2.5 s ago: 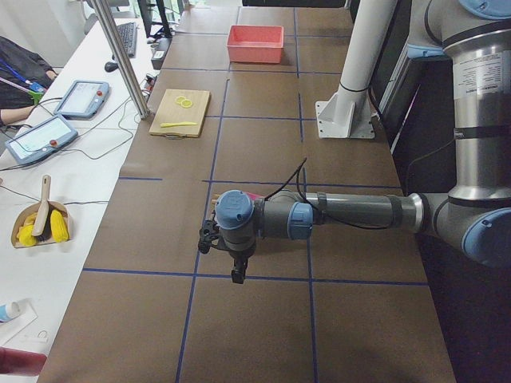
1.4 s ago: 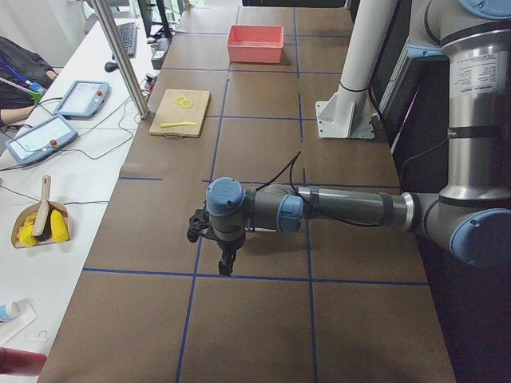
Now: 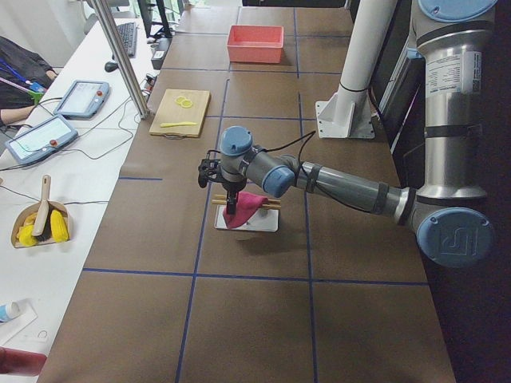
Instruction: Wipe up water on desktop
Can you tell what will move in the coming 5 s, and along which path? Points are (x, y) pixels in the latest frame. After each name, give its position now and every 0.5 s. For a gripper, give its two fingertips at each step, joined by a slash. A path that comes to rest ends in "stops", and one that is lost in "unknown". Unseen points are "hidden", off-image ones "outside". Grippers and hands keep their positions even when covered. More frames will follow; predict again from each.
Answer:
pink cloth: (242, 209) (242, 209) (242, 209) (241, 208) (240, 203) (236, 170) (236, 142) (238, 116) (240, 94) (242, 90) (244, 86)
robot's left gripper: (231, 212)/(234, 190) (235, 215)/(238, 194) (235, 214)/(237, 197) (235, 204)/(236, 201) (235, 195)/(235, 194) (229, 162)/(228, 161) (236, 122)/(235, 121) (240, 96)/(239, 95) (238, 87)/(237, 86) (239, 83)/(238, 83) (245, 78)/(244, 78)
robot's right gripper: (261, 5)/outside (261, 5)/outside (262, 5)/outside (262, 5)/outside (262, 5)/outside (260, 7)/(257, 2) (254, 18)/(247, 12) (247, 34)/(236, 30) (246, 53)/(231, 49) (256, 70)/(239, 65) (261, 75)/(244, 70)

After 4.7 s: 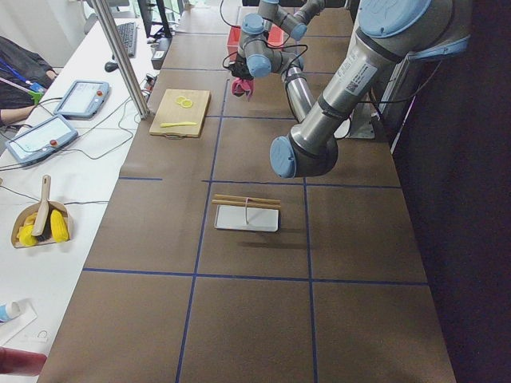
pink cloth: (243, 88) (245, 85) (247, 81) (249, 80) (251, 82) (251, 80) (246, 68) (248, 66) (250, 67) (254, 72) (257, 83)
robot's left gripper: (242, 81)/(241, 81) (248, 76)/(247, 76) (250, 73)/(249, 73) (251, 73)/(248, 73) (256, 76)/(245, 71) (257, 101)/(244, 87) (254, 129)/(251, 114) (241, 163)/(247, 147) (229, 216)/(239, 194) (233, 256)/(242, 229) (236, 260)/(244, 233)
robot's right gripper: (259, 73)/(242, 68) (261, 75)/(244, 70) (261, 76)/(245, 71) (255, 76)/(250, 75) (253, 76)/(252, 75) (251, 76)/(250, 75) (245, 68)/(245, 68) (248, 65)/(247, 65) (250, 64)/(250, 63) (254, 68)/(254, 68) (255, 79)/(255, 78)

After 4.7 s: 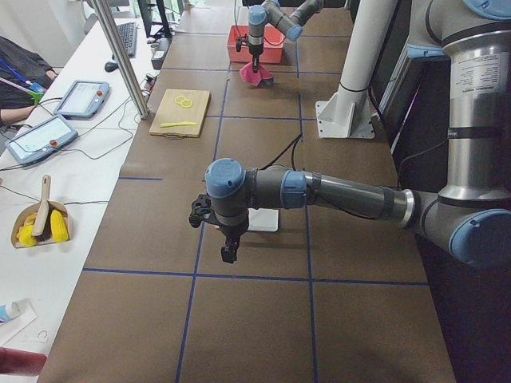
pink cloth: (255, 75) (258, 91) (260, 105) (260, 101) (260, 96) (259, 88) (258, 85) (256, 104) (250, 90) (247, 58) (246, 30)
robot's right gripper: (255, 73)/(255, 72) (256, 87)/(256, 86) (259, 108)/(259, 107) (259, 108)/(260, 108) (258, 89)/(258, 88) (261, 71)/(261, 71) (257, 87)/(257, 86) (255, 103)/(255, 102) (249, 88)/(249, 88) (241, 53)/(241, 53) (247, 24)/(247, 23)

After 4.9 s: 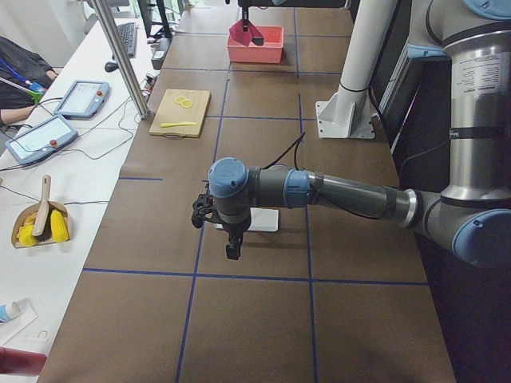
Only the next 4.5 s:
pink cloth: (245, 34) (250, 19) (252, 24) (254, 43) stops
robot's left gripper: (237, 255)/(243, 227) (237, 254)/(243, 226) (237, 253)/(243, 225) (237, 252)/(243, 224) (237, 252)/(243, 224) (237, 253)/(243, 225) (237, 253)/(243, 226) (244, 263)/(250, 235) (246, 271)/(251, 243) (246, 273)/(252, 245)
robot's right gripper: (245, 31)/(245, 30) (250, 12)/(250, 11) (251, 11)/(251, 10) (252, 12)/(250, 6) (252, 12)/(250, 4) (260, 5)/outside (266, 1)/outside stops

